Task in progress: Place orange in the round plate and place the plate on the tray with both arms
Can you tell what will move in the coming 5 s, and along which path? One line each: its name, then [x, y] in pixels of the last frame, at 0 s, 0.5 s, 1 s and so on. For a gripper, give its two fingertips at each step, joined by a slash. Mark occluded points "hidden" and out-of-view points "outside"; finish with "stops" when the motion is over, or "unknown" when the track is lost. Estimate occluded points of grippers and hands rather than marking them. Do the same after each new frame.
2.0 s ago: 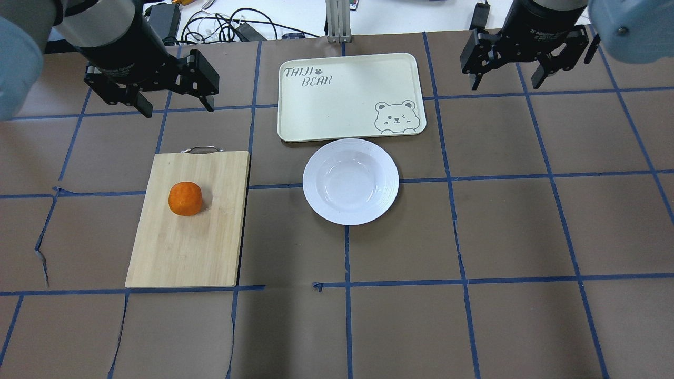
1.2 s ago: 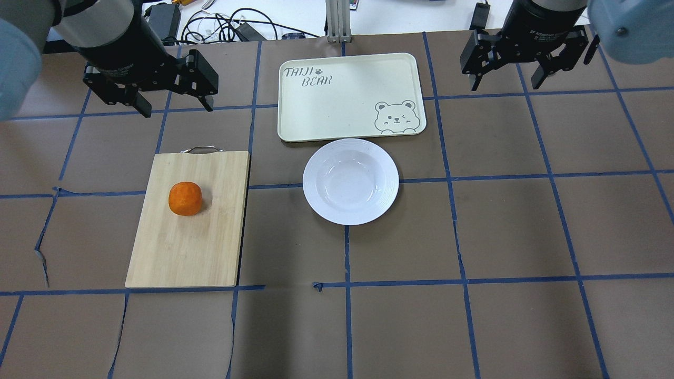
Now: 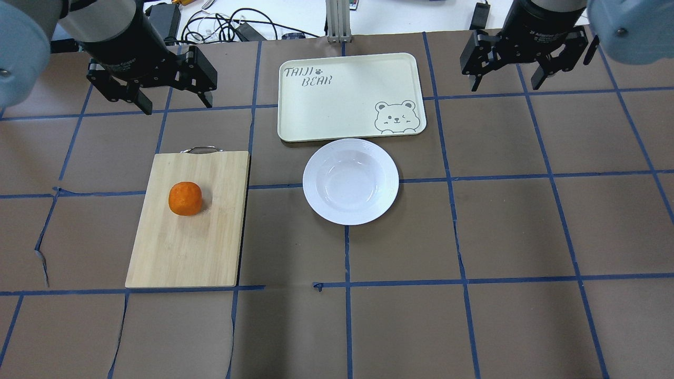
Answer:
orange: [185, 199] [185, 199] [185, 199] [185, 199] [185, 199] [192, 190] [233, 172] [303, 171] [336, 177] [359, 172] [364, 174]
robot's left gripper: [151, 112]/[206, 105] [149, 139]/[199, 130] [154, 173]/[199, 161] [162, 184]/[203, 182] [166, 195]/[205, 196] [172, 195]/[202, 196] [220, 166]/[249, 166] [304, 174]/[332, 167] [334, 181]/[360, 171] [317, 162]/[354, 148] [242, 134]/[287, 123]
robot's right gripper: [475, 86]/[531, 85] [475, 87]/[531, 85] [475, 87]/[531, 86] [474, 87]/[530, 86] [475, 87]/[530, 86] [475, 87]/[531, 86] [475, 86]/[531, 85] [480, 74]/[538, 73] [488, 65]/[549, 63] [480, 80]/[537, 80] [431, 89]/[476, 96]

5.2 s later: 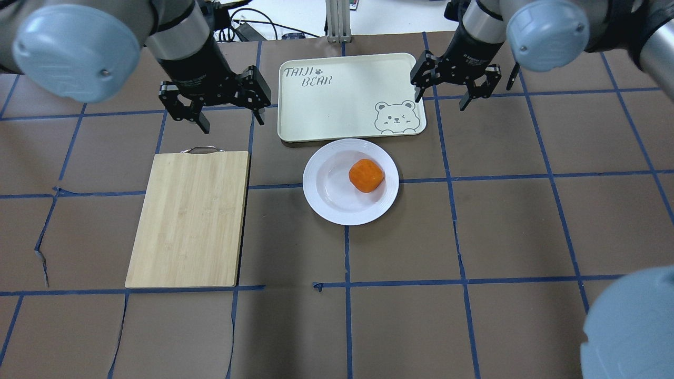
orange: [366, 175] [366, 175] [364, 177] [360, 181] [348, 188] [344, 195] [344, 195] [345, 194] [340, 187] [329, 171] [331, 125]
white round plate: [351, 181] [351, 181] [351, 181] [349, 182] [341, 184] [341, 184] [341, 184] [343, 183] [344, 177] [345, 164] [349, 124]
robot's left gripper: [213, 131]/[262, 122] [189, 121]/[242, 115] [171, 107]/[225, 107] [163, 111]/[219, 112] stops
robot's right gripper: [420, 98]/[461, 106] [397, 129]/[431, 140] [380, 156]/[411, 168] [368, 164]/[398, 174] [364, 169]/[385, 176] [364, 175]/[385, 183] [361, 176]/[392, 187] [366, 184]/[379, 189] [369, 179]/[373, 181] [372, 166]/[374, 167] [381, 118]/[383, 119]

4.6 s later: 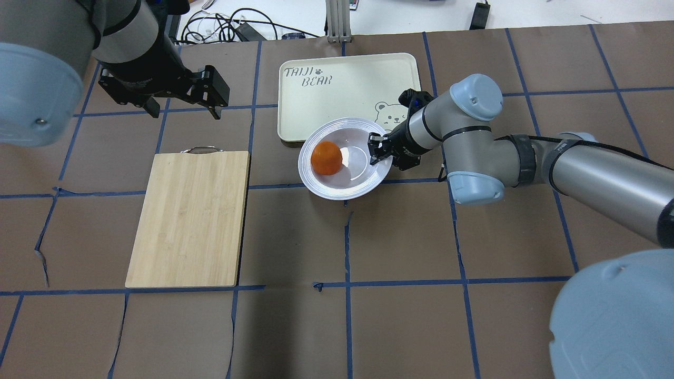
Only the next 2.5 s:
orange: [326, 158] [332, 115] [336, 83] stops
white round plate: [345, 159] [350, 114] [354, 82] stops
robot's right gripper: [374, 160]/[376, 160] [382, 106]/[383, 107] [379, 84]/[381, 85] [378, 86]/[380, 88] [387, 76]/[404, 85] [446, 70]/[478, 77]

